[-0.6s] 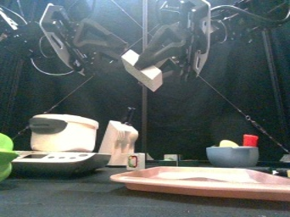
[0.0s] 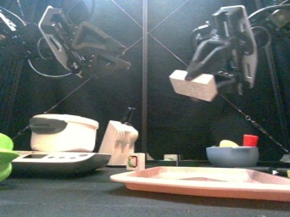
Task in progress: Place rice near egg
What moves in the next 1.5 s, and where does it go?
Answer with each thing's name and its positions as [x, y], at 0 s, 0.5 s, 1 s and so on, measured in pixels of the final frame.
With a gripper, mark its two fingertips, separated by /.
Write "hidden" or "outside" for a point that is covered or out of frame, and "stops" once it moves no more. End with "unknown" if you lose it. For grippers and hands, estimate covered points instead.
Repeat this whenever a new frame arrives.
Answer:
white rectangular rice block: [193, 86] [249, 112] [278, 140] [284, 156]
robot's right gripper: [194, 66]/[202, 91] [253, 96]/[275, 114] [271, 135]/outside [266, 145]/outside

